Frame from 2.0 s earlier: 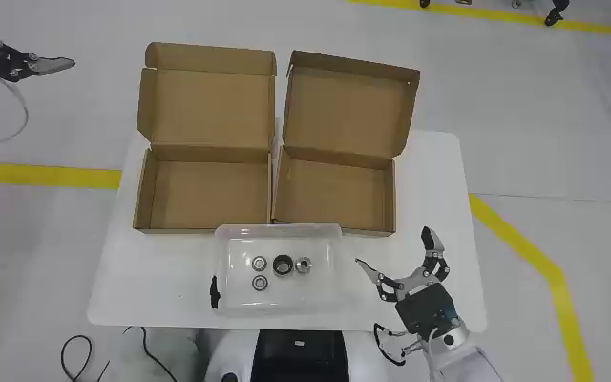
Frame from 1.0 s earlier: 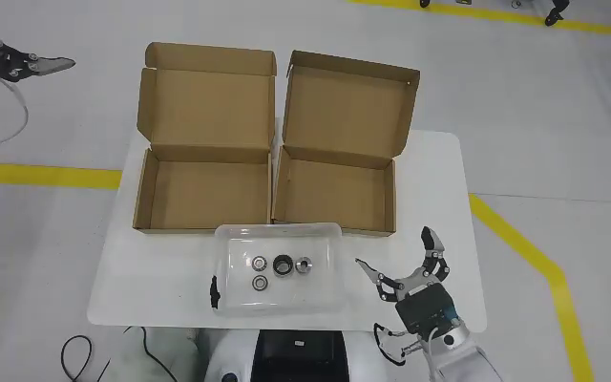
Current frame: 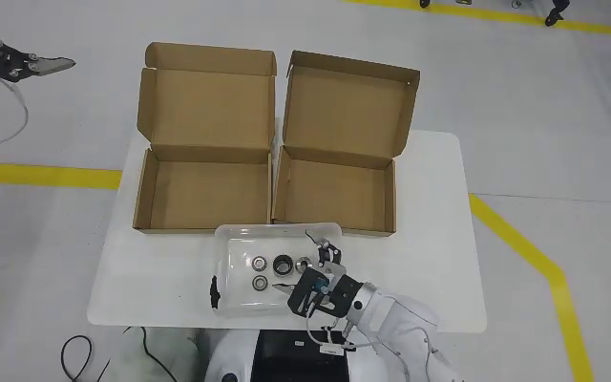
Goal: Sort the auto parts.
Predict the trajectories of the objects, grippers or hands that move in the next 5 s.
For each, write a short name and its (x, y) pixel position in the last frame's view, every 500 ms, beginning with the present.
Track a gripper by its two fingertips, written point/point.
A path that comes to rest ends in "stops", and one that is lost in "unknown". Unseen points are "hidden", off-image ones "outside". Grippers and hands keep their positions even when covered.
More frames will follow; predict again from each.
dark ribbed metal cylinder: (283, 265) (283, 265) (283, 265) (283, 265) (283, 265) hidden hidden (268, 257) (254, 239) (265, 184) (276, 138)
robot's right gripper: (274, 290)/(308, 228) (274, 289)/(309, 228) (273, 293)/(294, 228) (266, 294)/(275, 242) (269, 298)/(279, 243) (273, 296)/(282, 246) (275, 277)/(279, 257) (266, 270)/(271, 249) (244, 257)/(249, 232) (250, 208)/(258, 178) (267, 152)/(281, 119)

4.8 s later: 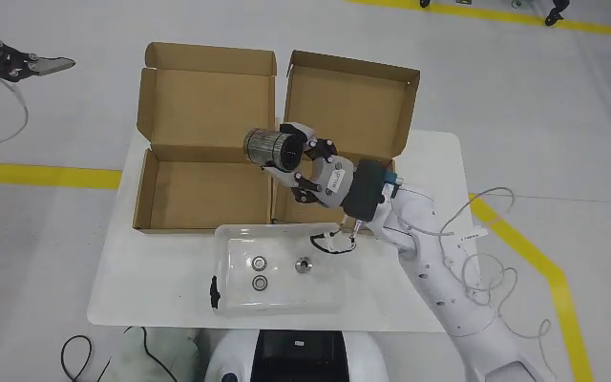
dark ribbed metal cylinder: (272, 149) (281, 121) (285, 155) (293, 183) (303, 192) (305, 187) (306, 185) (306, 185) hidden (305, 186) (305, 186)
robot's right gripper: (264, 169)/(277, 137) (272, 143)/(288, 108) (275, 168)/(288, 137) (283, 195)/(293, 173) (290, 201)/(302, 184) (293, 193)/(306, 178) (293, 193)/(306, 180) (295, 189)/(307, 177) (289, 193)/(311, 173) (278, 199)/(300, 172) (271, 246)/(287, 206)

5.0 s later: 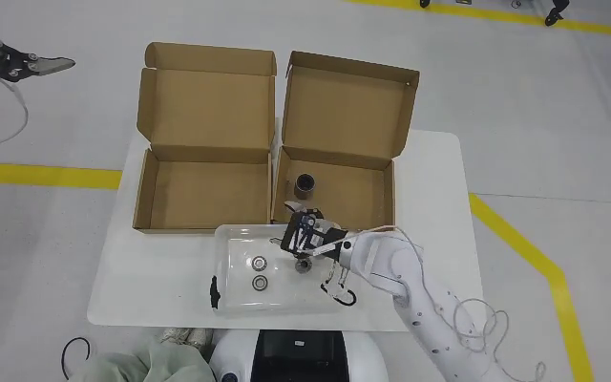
silver metal sleeve: (304, 265) (304, 265) hidden hidden hidden hidden (266, 232) (257, 190) (277, 150) (293, 130) (300, 141)
robot's right gripper: (271, 246)/(287, 206) (289, 292)/(297, 256) (295, 293)/(308, 255) (291, 289)/(304, 252) (295, 281)/(303, 259) (288, 268)/(290, 261) (253, 247)/(256, 239) (247, 197)/(251, 188) (271, 156)/(277, 146) (287, 132)/(294, 120) (286, 154)/(293, 143)

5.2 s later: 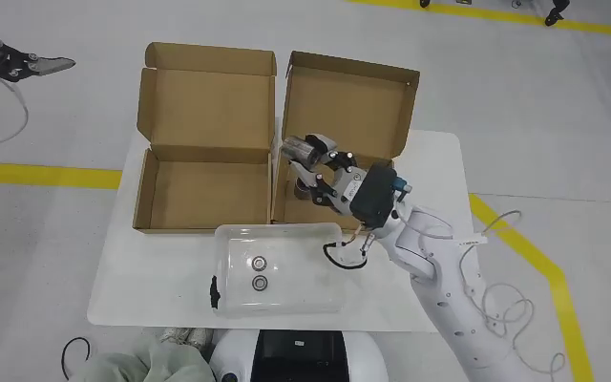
silver metal sleeve: (301, 152) (321, 168) (330, 183) (328, 192) (323, 194) hidden hidden (323, 196) stops
robot's right gripper: (291, 160)/(298, 150) (318, 175)/(324, 169) (325, 189)/(330, 184) (320, 194)/(325, 190) (313, 199)/(323, 191) (303, 200)/(328, 179) (271, 216)/(293, 184) (251, 250)/(270, 211) (248, 274)/(264, 233) (247, 275)/(261, 236) (247, 281)/(260, 242)

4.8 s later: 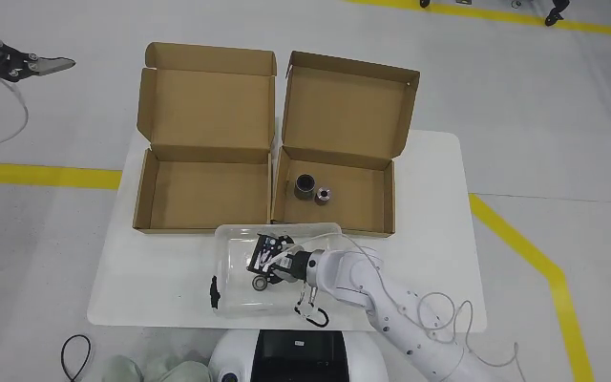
small roller bearing: hidden hidden hidden hidden (258, 263) (253, 259) (249, 255) (239, 237) (237, 206) (236, 166) (232, 132)
robot's right gripper: (247, 275)/(261, 236) (248, 285)/(258, 252) (252, 280)/(265, 248) (248, 282)/(260, 252) (250, 277)/(258, 257) (253, 264)/(255, 259) (244, 261)/(247, 255) (234, 242)/(237, 235) (231, 222)/(233, 214) (241, 172)/(244, 163) (226, 144)/(229, 133)

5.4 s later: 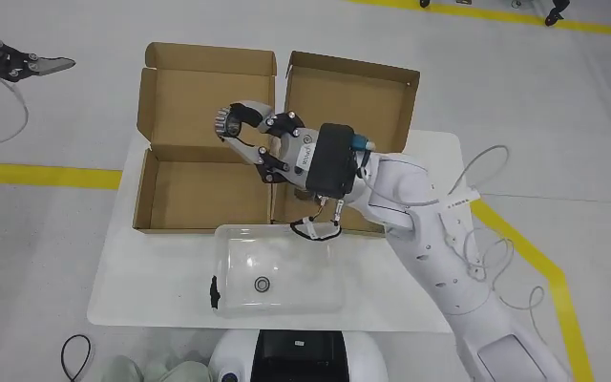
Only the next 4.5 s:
small roller bearing: (227, 123) (226, 149) (226, 183) (228, 199) (230, 202) hidden hidden hidden (231, 200) (231, 200)
robot's right gripper: (224, 138)/(227, 126) (216, 162)/(219, 152) (223, 195)/(226, 188) (224, 205)/(226, 200) (220, 210)/(222, 205) (224, 205)/(227, 198) (214, 203)/(221, 186) (192, 217)/(196, 196) (221, 258)/(225, 233) (249, 294)/(251, 269)

